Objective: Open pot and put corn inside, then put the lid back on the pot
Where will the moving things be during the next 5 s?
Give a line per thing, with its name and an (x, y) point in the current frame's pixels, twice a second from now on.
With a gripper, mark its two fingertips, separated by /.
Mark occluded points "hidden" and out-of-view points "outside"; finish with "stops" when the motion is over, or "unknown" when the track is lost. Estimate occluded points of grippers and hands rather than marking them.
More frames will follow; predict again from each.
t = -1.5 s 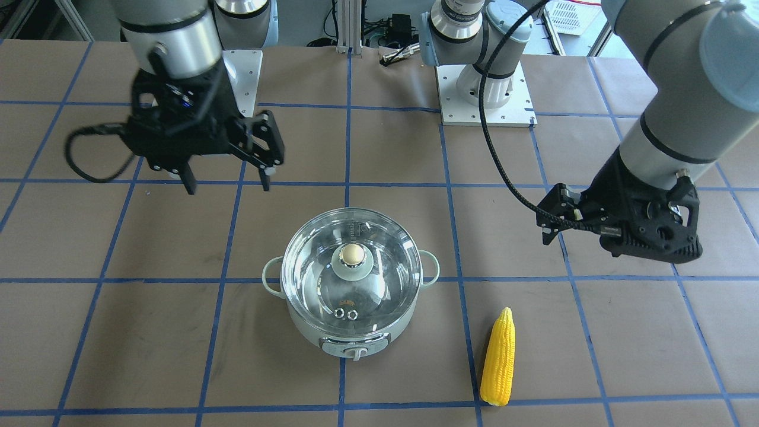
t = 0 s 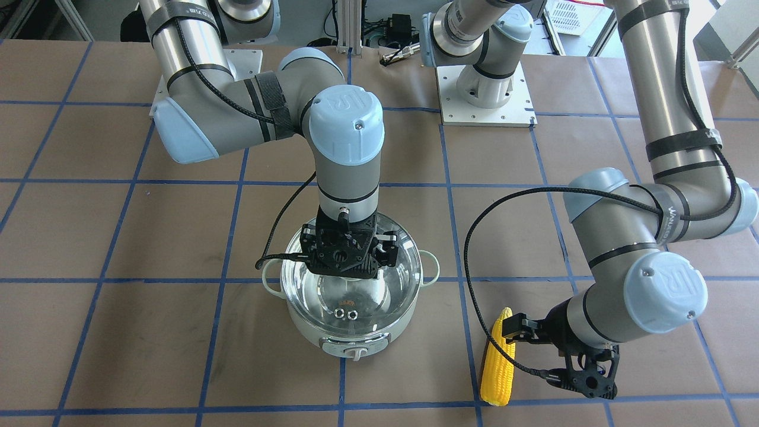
glass pot lid with knob: (352, 268) (354, 268) (356, 268) (356, 268) (356, 268) (356, 268) (356, 268) (356, 268) (356, 268) (264, 257) (169, 246)
yellow corn cob: (498, 357) (498, 357) (498, 357) (507, 356) (517, 354) (519, 350) (521, 345) (522, 344) (522, 344) (478, 323) (433, 301)
robot's left gripper: (559, 349)/(511, 339) (539, 358)/(494, 348) (531, 360)/(488, 353) (517, 360)/(496, 357) (526, 351)/(505, 350) (527, 342)/(511, 341) (527, 341)/(511, 341) (527, 342)/(511, 341) (526, 342)/(510, 341) (528, 339)/(512, 338) (483, 311)/(465, 312)
robot's right gripper: (371, 280)/(322, 274) (364, 280)/(333, 276) (365, 277)/(340, 274) (367, 270)/(343, 269) (330, 265)/(330, 265) (355, 274)/(337, 273) (382, 267)/(332, 263) (373, 268)/(333, 265) (366, 269)/(339, 268) (346, 257)/(315, 257) (180, 229)/(143, 232)

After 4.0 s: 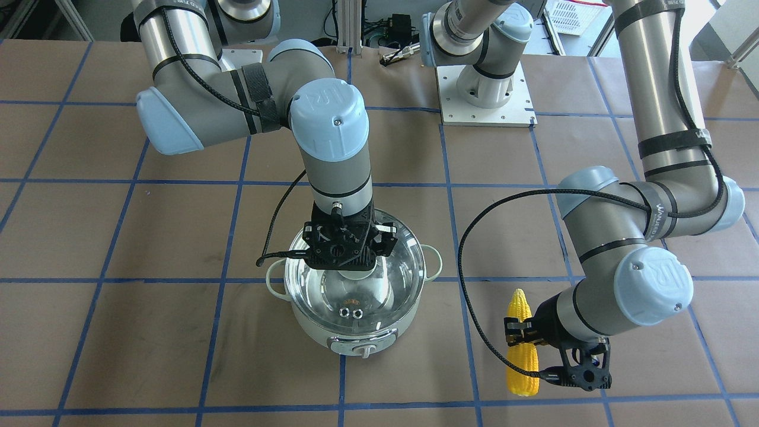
glass pot lid with knob: (356, 268) (261, 257) (167, 246) (80, 236) (81, 235) (82, 234) (83, 233) (98, 232) (163, 239) (228, 245) (283, 250)
yellow corn cob: (522, 344) (477, 322) (432, 300) (389, 280) (379, 276) (368, 271) (359, 269) (358, 272) (359, 275) stops
robot's left gripper: (526, 342)/(510, 341) (528, 338)/(512, 338) (480, 310)/(463, 312) (392, 276)/(374, 277) (367, 261)/(349, 262) (368, 258)/(352, 259) (366, 267)/(350, 269) (372, 264)/(339, 269) (398, 239)/(350, 246) (444, 237)/(391, 239) (530, 212)/(472, 214)
robot's right gripper: (366, 269)/(339, 268) (343, 257)/(312, 256) (175, 229)/(138, 232) (76, 221)/(37, 226) (74, 220)/(36, 226) (79, 220)/(42, 225) (82, 220)/(45, 225) (88, 218)/(52, 222) (110, 217)/(74, 220) (191, 224)/(156, 226) (308, 247)/(277, 247)

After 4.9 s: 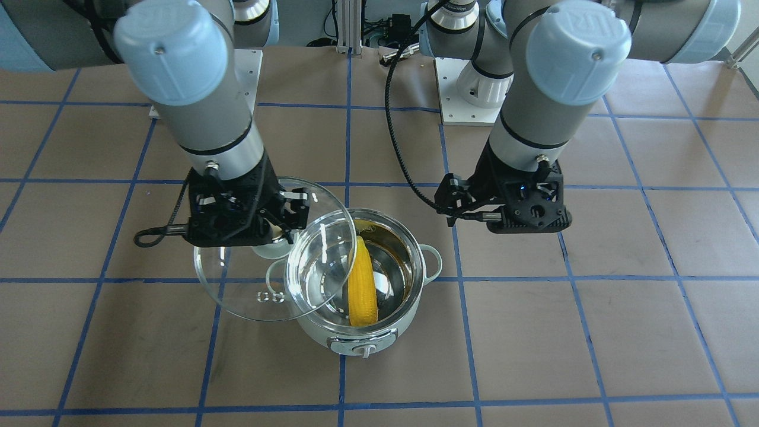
glass pot lid with knob: (275, 249) (304, 254) (333, 259) (359, 263) (358, 265) stops
robot's left gripper: (506, 221)/(450, 223) (565, 192)/(504, 196) (570, 189)/(509, 193) stops
robot's right gripper: (282, 242)/(250, 243) (354, 256)/(324, 257) (364, 263)/(336, 263) (372, 263)/(344, 263) (371, 263)/(343, 264) (371, 266)/(343, 267) (369, 266)/(342, 267) (364, 268)/(336, 269) (364, 268)/(336, 269) (371, 265)/(327, 267) (310, 229)/(248, 236)

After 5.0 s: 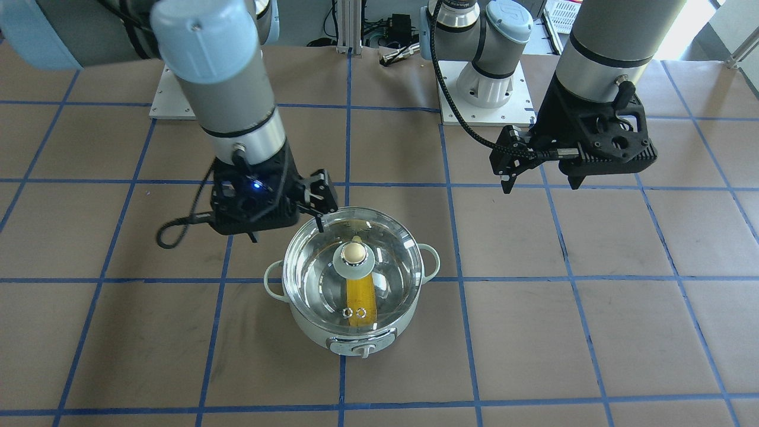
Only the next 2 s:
robot's left gripper: (568, 186)/(507, 190) (568, 188)/(507, 192) (555, 190)/(494, 192) stops
robot's right gripper: (314, 231)/(252, 238) (203, 145)/(129, 152) (199, 136)/(124, 143) (198, 141)/(120, 149) (197, 143)/(120, 150)

